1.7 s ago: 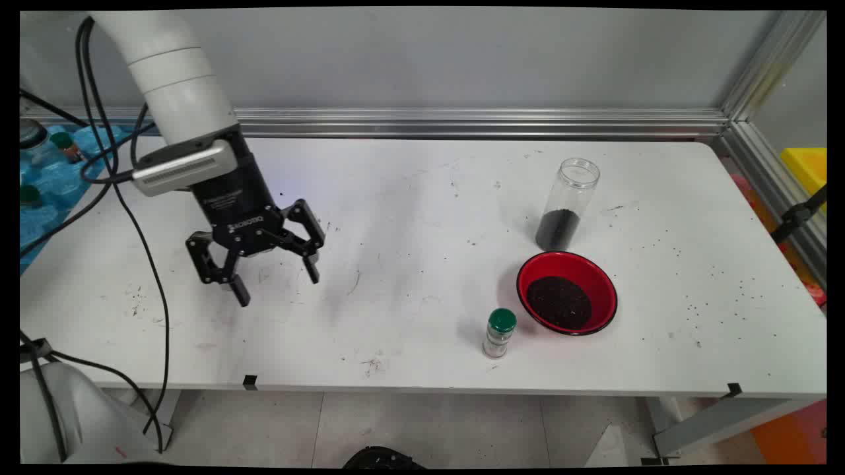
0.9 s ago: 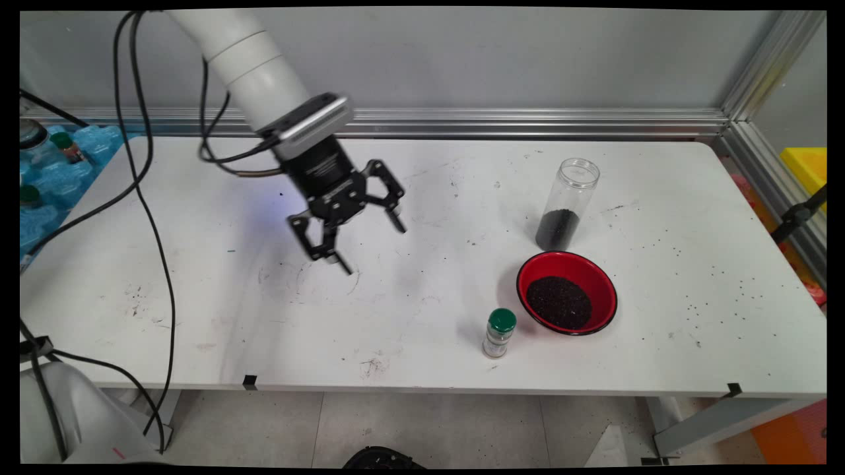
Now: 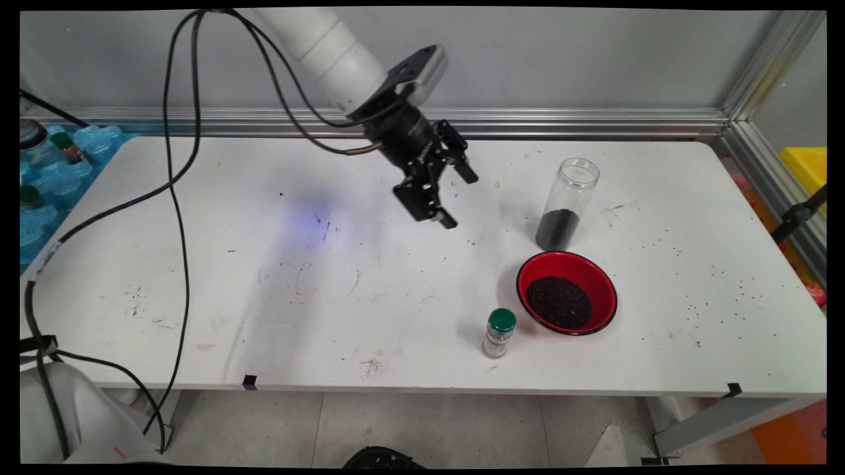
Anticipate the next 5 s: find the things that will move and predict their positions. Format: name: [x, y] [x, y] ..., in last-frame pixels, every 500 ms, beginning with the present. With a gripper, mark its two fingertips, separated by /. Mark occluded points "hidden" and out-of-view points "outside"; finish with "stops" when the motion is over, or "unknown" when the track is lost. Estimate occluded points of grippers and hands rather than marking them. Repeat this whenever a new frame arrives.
black robot gripper: [453, 226]/[474, 181] [483, 221]/[495, 179] [513, 217]/[517, 177] [535, 214]/[532, 176] [541, 216]/[538, 181] [545, 225]/[544, 191] [548, 235]/[552, 200] [547, 241]/[555, 207] [551, 245]/[557, 211] [555, 246]/[560, 214] [558, 246]/[562, 216]

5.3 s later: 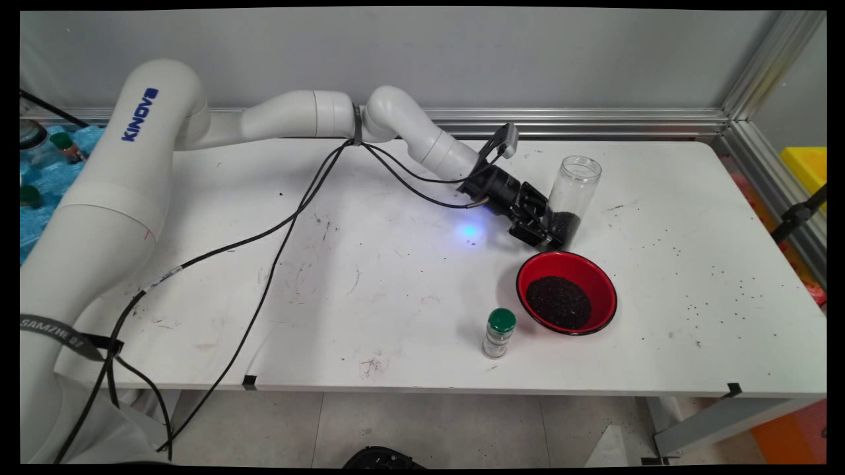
clear plastic jar: [569, 202] [572, 191] [579, 175] [587, 160] [591, 160] [593, 173] [594, 187] [589, 200] [584, 208] stops
black robot gripper: [560, 245]/[564, 218] [561, 234]/[566, 206] [564, 218]/[570, 190] [569, 205]/[576, 174] [570, 205]/[583, 169] [572, 209]/[590, 171] [573, 211]/[594, 175] [570, 214]/[598, 182] [568, 215]/[601, 188] [571, 211]/[606, 189] [574, 208]/[610, 186]

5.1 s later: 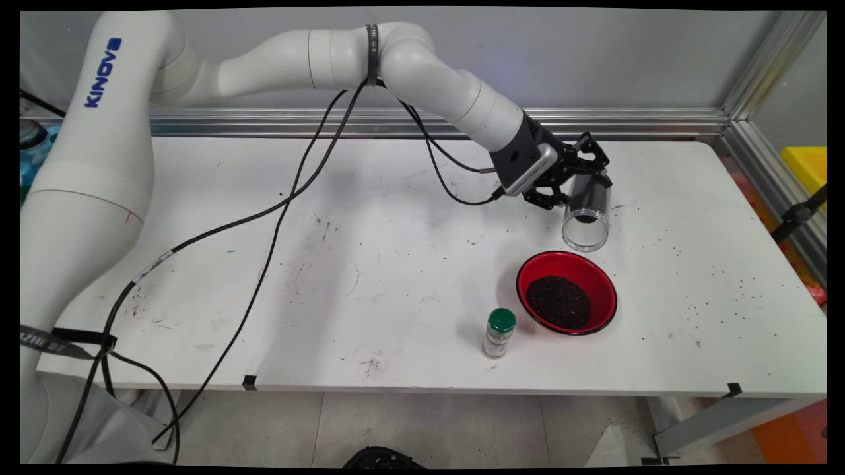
black robot gripper: [574, 207]/[610, 186] [578, 202]/[612, 182] [581, 195]/[615, 177] [585, 188]/[618, 172] [587, 182]/[620, 168] [590, 177]/[622, 164] [592, 174]/[624, 164] [598, 173]/[627, 166] [604, 174]/[630, 169] [612, 174]/[635, 171] [621, 174]/[639, 172]

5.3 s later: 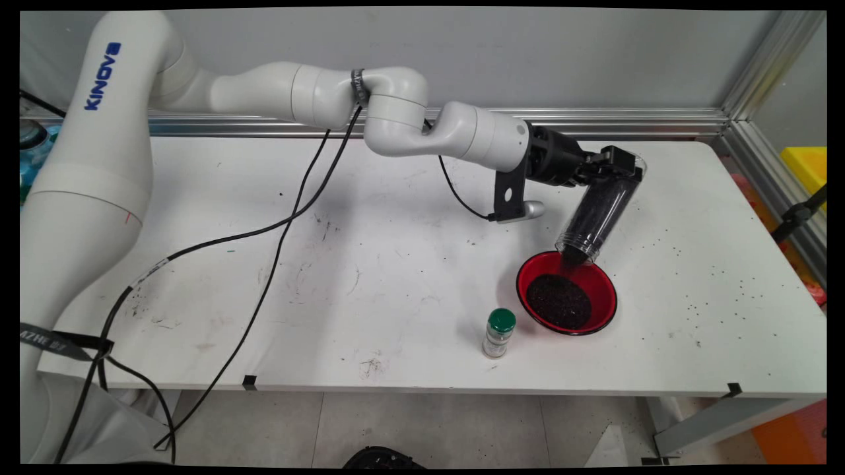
black robot gripper: [626, 174]/[642, 173] [636, 176]/[646, 174] [642, 178]/[650, 175] [646, 179]/[651, 174] [650, 179]/[652, 173] [654, 177]/[653, 171] [657, 176]/[655, 169] stops

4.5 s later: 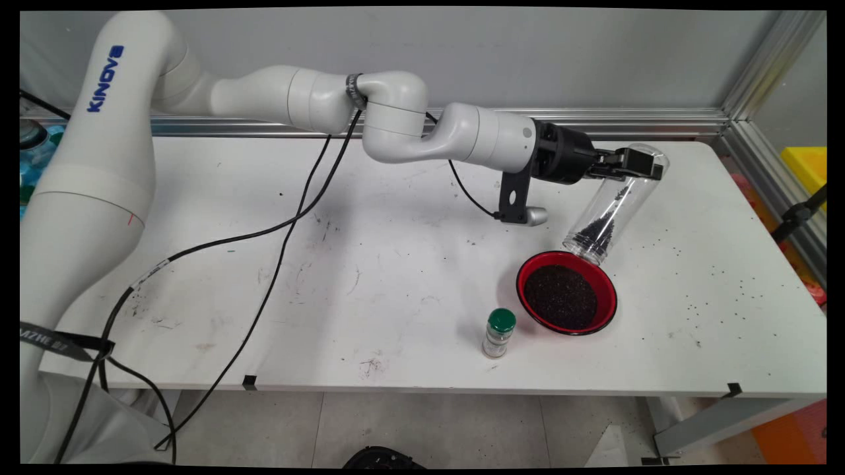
clear plastic jar: [617, 203] [617, 203] [615, 203] [614, 203] [611, 202] [607, 201] [602, 199] [598, 196] [593, 194] [592, 191] [590, 187]
black robot gripper: [661, 174]/[656, 168] [661, 175]/[656, 169] [659, 173]/[650, 169] [655, 170]/[643, 170] [650, 165]/[628, 174] [644, 162]/[610, 176] [636, 161]/[599, 180] [627, 161]/[591, 183] [618, 161]/[582, 187] [612, 159]/[578, 188] [605, 161]/[571, 193]

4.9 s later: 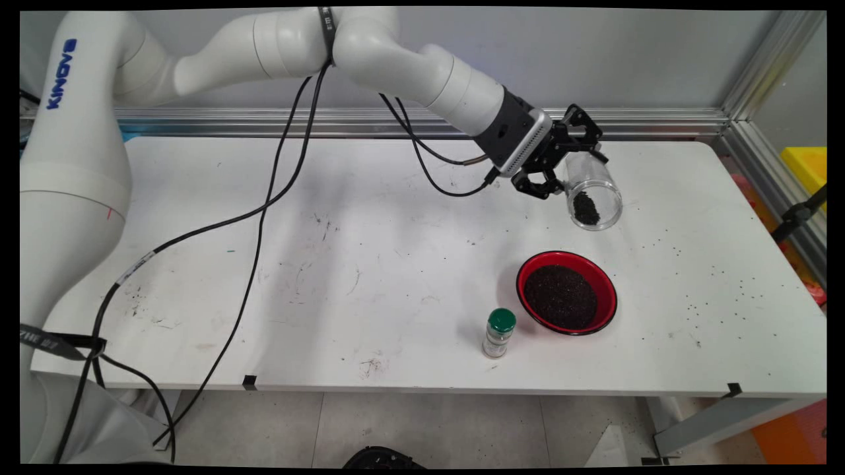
clear plastic jar: [590, 187] [588, 187] [590, 186] [601, 174] [609, 163] [614, 154] [611, 156] [600, 166] [588, 179] [579, 190] [571, 197]
black robot gripper: [606, 161]/[572, 193] [597, 165]/[564, 199] [591, 165]/[568, 203] [590, 164]/[575, 202] [592, 164]/[584, 200] [596, 165]/[591, 198] [593, 171]/[590, 203] [584, 182]/[582, 212] [574, 195]/[573, 223] [567, 205]/[565, 232] [560, 212]/[559, 239]

